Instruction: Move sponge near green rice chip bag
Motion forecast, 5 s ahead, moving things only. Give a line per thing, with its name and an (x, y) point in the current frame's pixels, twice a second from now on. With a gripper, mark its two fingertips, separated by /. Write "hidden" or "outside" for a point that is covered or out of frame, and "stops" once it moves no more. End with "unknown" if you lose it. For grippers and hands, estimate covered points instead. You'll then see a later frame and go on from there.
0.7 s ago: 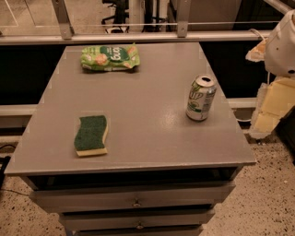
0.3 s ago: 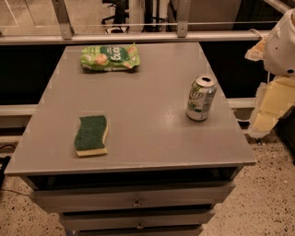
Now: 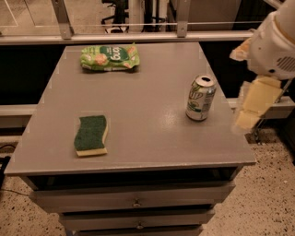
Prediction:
green and yellow sponge: (91, 136) (91, 136) (91, 136) (91, 136) (91, 136) (91, 136) (93, 131) (98, 121) (106, 106) (115, 94) (130, 83)
robot gripper with yellow fingers: (238, 130)/(232, 55) (183, 126)/(180, 56) (143, 135)/(142, 67) (116, 151)/(116, 83) (103, 157)/(106, 92) (96, 159)/(102, 97) (98, 152)/(104, 102) (104, 138)/(109, 101) (113, 122)/(117, 86) (122, 109)/(126, 74) (136, 98)/(140, 65)

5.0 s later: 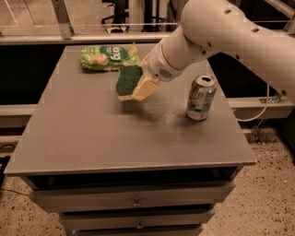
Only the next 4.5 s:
green and yellow sponge: (130, 83) (142, 72) (147, 67) (150, 65) (153, 63) (150, 63) (149, 65) stops
robot gripper with yellow fingers: (136, 98)/(140, 65) (147, 86)/(152, 55) (152, 80)/(158, 52) (154, 77)/(160, 51) (156, 75)/(163, 50) (153, 74)/(161, 50) (151, 76)/(160, 49) (150, 77)/(161, 45) (151, 77)/(167, 35) (157, 75)/(175, 30)

